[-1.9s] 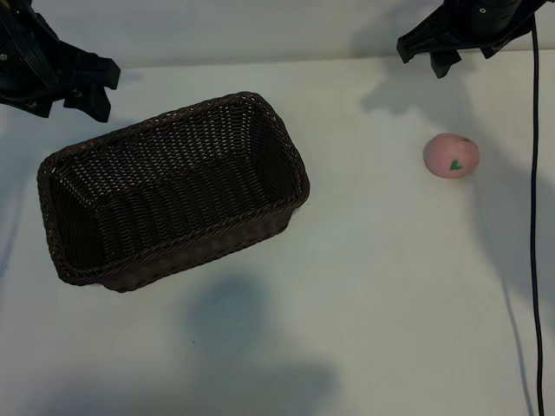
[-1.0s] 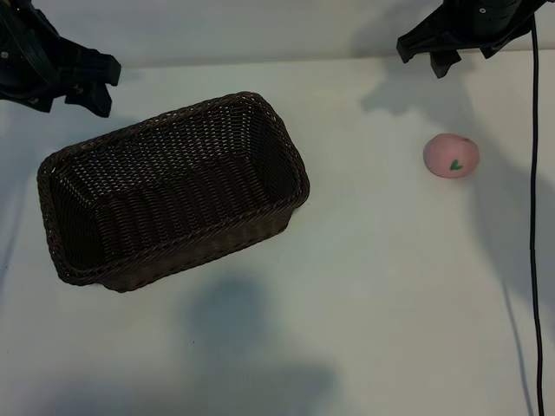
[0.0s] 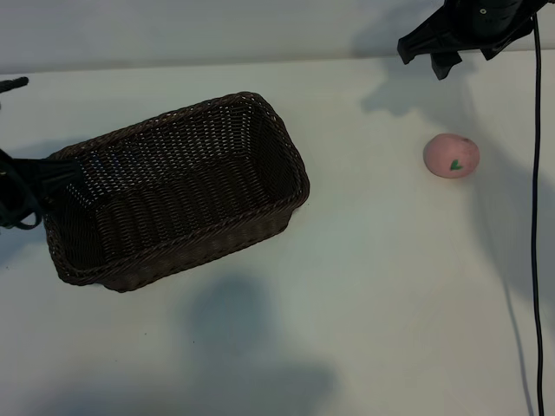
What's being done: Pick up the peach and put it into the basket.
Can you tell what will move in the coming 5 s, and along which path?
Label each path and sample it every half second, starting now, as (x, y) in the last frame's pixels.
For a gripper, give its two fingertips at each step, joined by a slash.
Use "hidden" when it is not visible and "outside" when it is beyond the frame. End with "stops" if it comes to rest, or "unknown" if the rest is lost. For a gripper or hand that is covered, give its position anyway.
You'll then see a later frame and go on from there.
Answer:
dark brown wicker basket: (173, 190) (173, 190) (177, 189) (187, 193) (189, 180) (196, 136) (211, 107) (239, 125) (267, 142) (275, 148) (275, 148)
robot's left gripper: outside/(52, 210) (48, 234)/(94, 219) (72, 246)/(113, 232) (82, 241)/(106, 232) (99, 218)/(106, 214) (83, 170)/(90, 167) (122, 117)/(129, 115) (181, 146)/(188, 145) (184, 157)/(190, 155) (168, 159)/(207, 147) (116, 103)/(161, 95)

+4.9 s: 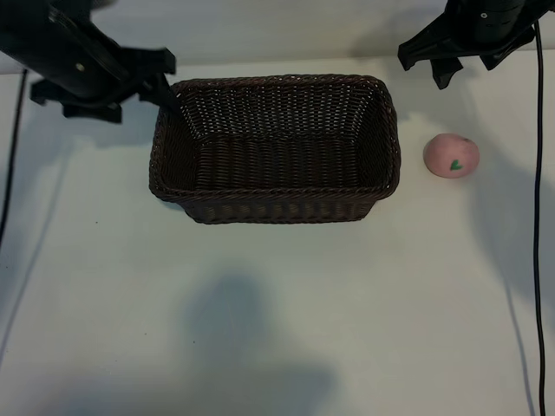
pink peach: (451, 156) (451, 156) (451, 156) (451, 156) (451, 156) (451, 156) (453, 157) (455, 158) (455, 152) (471, 107) (400, 106)
robot's left gripper: (128, 114)/(171, 104) (53, 94)/(103, 92) (51, 149)/(99, 148) (80, 123)/(124, 116) (110, 105)/(151, 95) (119, 104)/(160, 93) stops
robot's right gripper: (441, 82)/(483, 66) (443, 85)/(484, 69) (442, 85)/(483, 69) (437, 86)/(479, 72) (437, 86)/(479, 72) (444, 80)/(488, 71) (445, 120)/(485, 115) (430, 158)/(465, 153) (450, 152)/(453, 152) (478, 86)/(482, 86) (404, 95)/(407, 95)

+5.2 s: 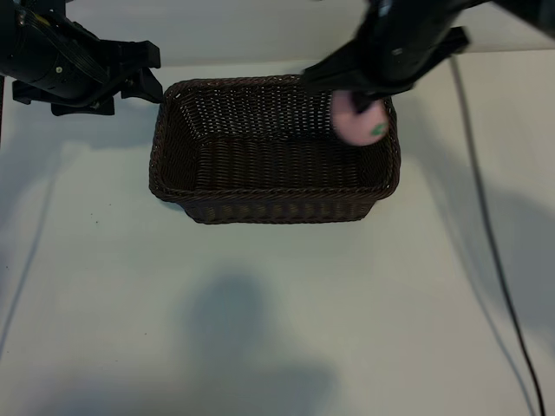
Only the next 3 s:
pink peach: (360, 116) (319, 132) (315, 161) (296, 168) stops
robot's right gripper: (356, 105)/(360, 104) (316, 122)/(319, 121) (309, 154)/(318, 150) (291, 124)/(333, 108) (374, 92)/(415, 82) (408, 72)/(449, 64) (409, 72)/(450, 64)

